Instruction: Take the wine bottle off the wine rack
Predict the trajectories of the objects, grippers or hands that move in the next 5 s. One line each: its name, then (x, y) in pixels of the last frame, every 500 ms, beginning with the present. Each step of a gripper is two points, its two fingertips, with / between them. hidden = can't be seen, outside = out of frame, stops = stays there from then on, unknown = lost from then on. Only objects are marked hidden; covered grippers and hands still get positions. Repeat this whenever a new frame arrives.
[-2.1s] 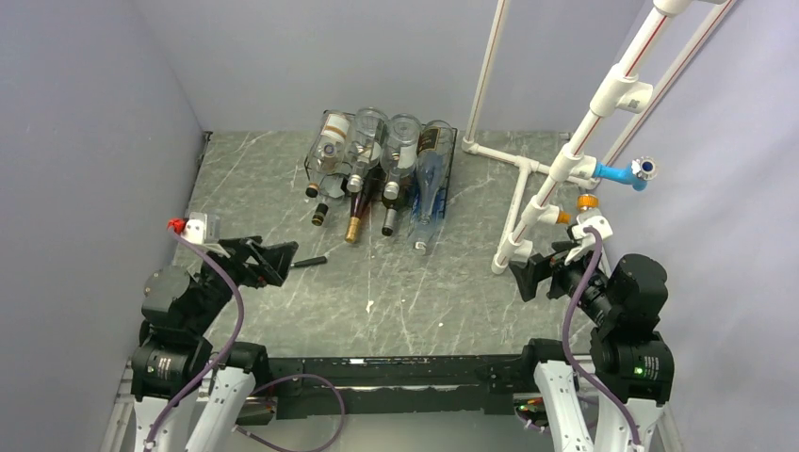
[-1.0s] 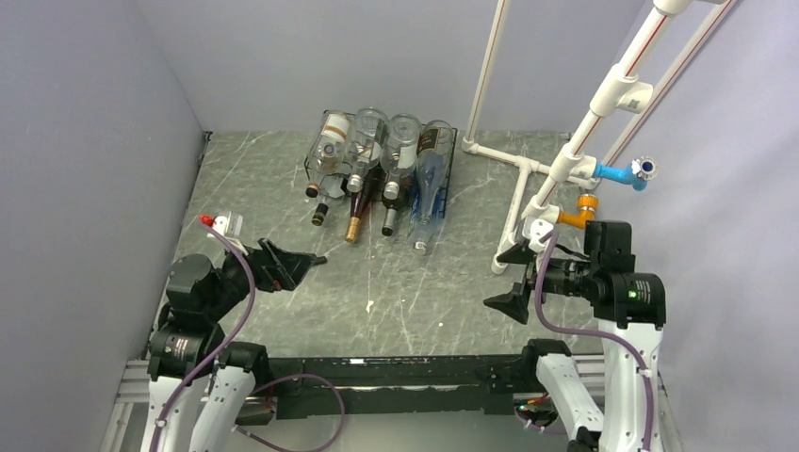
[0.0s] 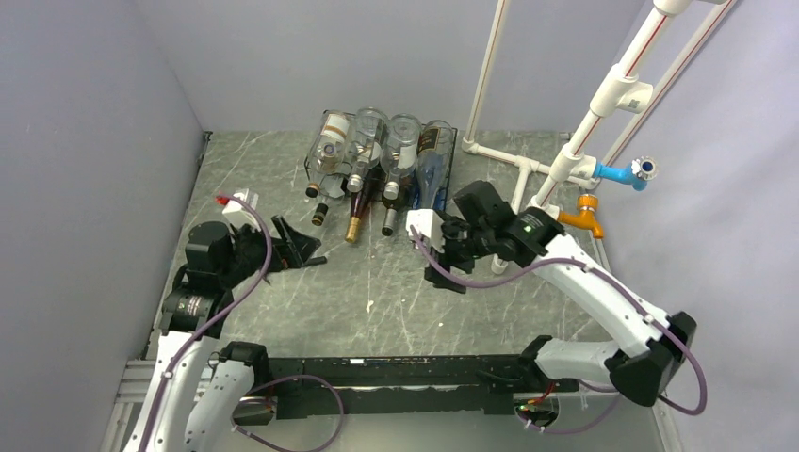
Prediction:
robot's left gripper: (290, 243)/(318, 240) (283, 206)/(316, 205) (290, 186)/(322, 185) (298, 176)/(322, 175) (309, 183)/(328, 181) (314, 183)/(331, 181) (319, 183)/(334, 182) (322, 183)/(333, 182) (320, 183)/(332, 182) (317, 185)/(329, 184) (314, 183)/(325, 183)
robot's right gripper: (435, 285)/(439, 244) (401, 237)/(419, 202) (400, 217)/(422, 195) (399, 227)/(416, 204) (405, 227)/(421, 205) stops

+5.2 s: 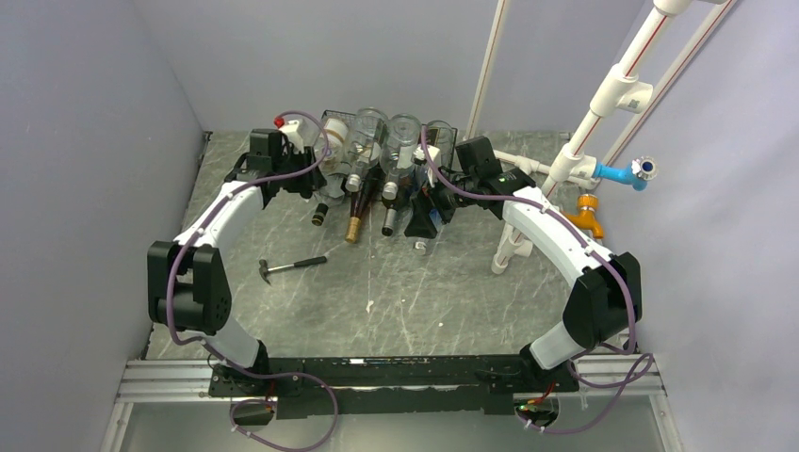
robot's left gripper: (313, 181)/(325, 181) (311, 173)/(322, 172) (310, 167)/(321, 167) (315, 172)/(326, 172) (318, 176)/(328, 175) (316, 183)/(332, 181) (313, 173)/(335, 168) (316, 177)/(337, 172) (322, 176)/(336, 173) (317, 179)/(331, 176) (313, 177)/(325, 176)

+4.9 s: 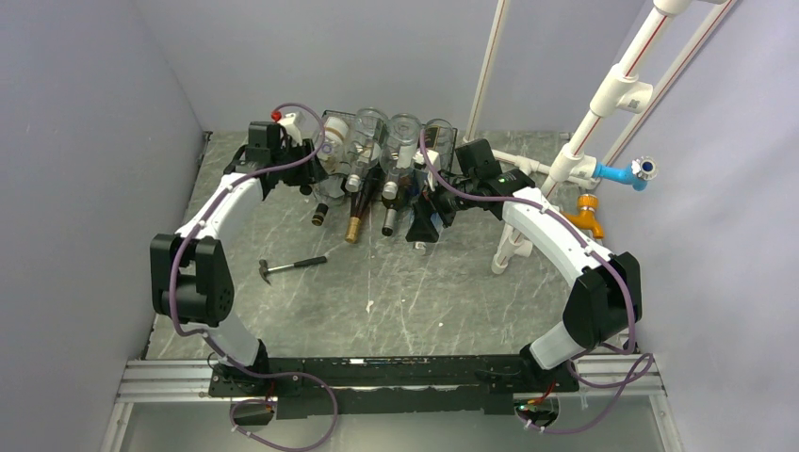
clear glass bottle with white label: (326, 151) (324, 155) (321, 158) (320, 160) (318, 164) (317, 168) (317, 169) (315, 173) (314, 178) stops
robot's left gripper: (313, 176)/(326, 175) (311, 180)/(323, 179) (306, 178)/(318, 177) (307, 182)/(318, 182) (309, 195)/(321, 194) (311, 196)/(322, 195) (311, 196)/(322, 195) (310, 198)/(321, 198) (308, 205)/(319, 205) stops
robot's right gripper: (406, 237)/(419, 214) (406, 237)/(419, 214) (403, 241)/(416, 216) (398, 240)/(410, 214) (378, 222)/(388, 194) (335, 153)/(357, 138) (326, 120)/(351, 118) (320, 122)/(345, 122) (312, 127)/(337, 124) (309, 130)/(336, 126) (305, 135)/(331, 130)

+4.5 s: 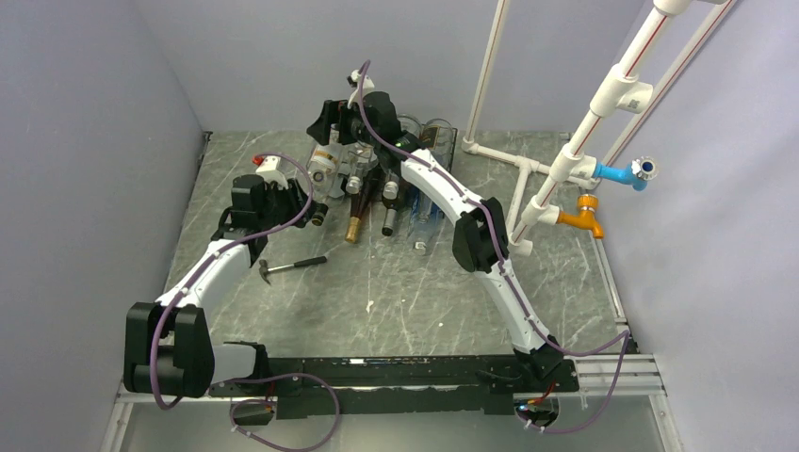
clear glass bottle with white label: (313, 180) (313, 184) (312, 187) (312, 190) (312, 192) (311, 194) (311, 197) (310, 202) (310, 205) (309, 209) (307, 215)
robot's left gripper: (307, 206)/(318, 205) (305, 206)/(316, 206) (303, 210)/(314, 209) (300, 214)/(312, 213) (300, 217)/(311, 216) (300, 217)/(311, 217) (299, 223)/(310, 222) (298, 229)/(309, 228) (298, 233)/(309, 232) (298, 242)/(309, 240) (297, 248)/(308, 246)
robot's right gripper: (309, 130)/(336, 126) (305, 135)/(331, 130) (300, 142)/(326, 136) (300, 145)/(326, 139) (300, 149)/(325, 141) (300, 151)/(325, 143) (300, 156)/(323, 147) (299, 161)/(320, 153) (298, 163)/(318, 156) (298, 172)/(318, 165) (294, 179)/(313, 171)

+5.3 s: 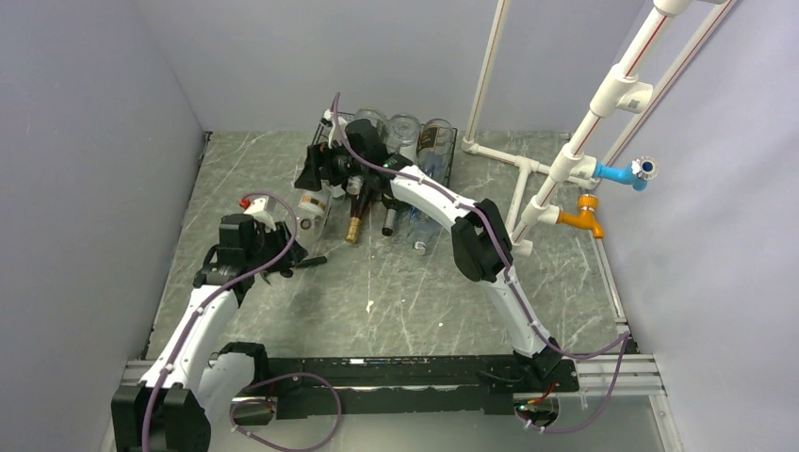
clear glass bottle with white label: (306, 221) (302, 231) (296, 246) (295, 253) (295, 256) (295, 258) (295, 258) (295, 258) (295, 256) (294, 253) (293, 246)
robot's left gripper: (294, 253)/(305, 251) (290, 264)/(302, 261) (286, 278)/(297, 274) (287, 291)/(298, 285) (287, 297)/(298, 291) (288, 293)/(299, 286) (288, 294)/(299, 288) (287, 293)/(298, 287) (287, 287)/(298, 281) (287, 286)/(298, 280) (283, 270)/(294, 263)
robot's right gripper: (293, 187)/(313, 180) (287, 197)/(306, 189) (277, 211)/(298, 201) (275, 226)/(296, 215) (274, 235)/(296, 224) (272, 230)/(293, 217) (270, 231)/(290, 220) (273, 233)/(294, 223) (276, 231)/(296, 218) (270, 226)/(289, 212) (271, 214)/(290, 200)

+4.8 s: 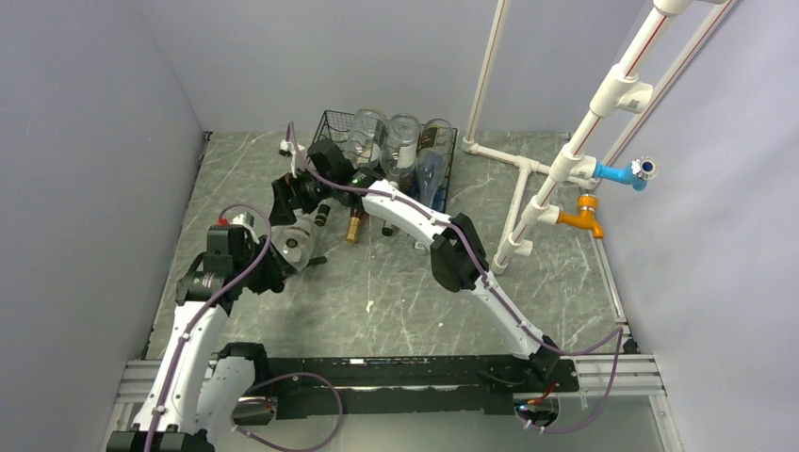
clear glass bottle with white label: (293, 248) (292, 240) (291, 232) (294, 228) stops
robot's left gripper: (284, 277)/(295, 270) (283, 266)/(294, 260) (271, 249)/(284, 245) (272, 233)/(284, 230) (273, 227)/(286, 224) (279, 225)/(297, 221) (274, 221)/(303, 217) (269, 219)/(302, 221) (265, 202)/(299, 205) (266, 205)/(299, 204) (273, 194)/(301, 194)
robot's right gripper: (269, 222)/(288, 208) (267, 191)/(286, 174) (273, 194)/(291, 176) (288, 179)/(307, 160) (303, 183)/(321, 161) (330, 185)/(349, 159) (356, 206)/(371, 174) (421, 233)/(425, 197) (426, 247)/(431, 213) (410, 255)/(419, 221) (408, 261)/(417, 226)

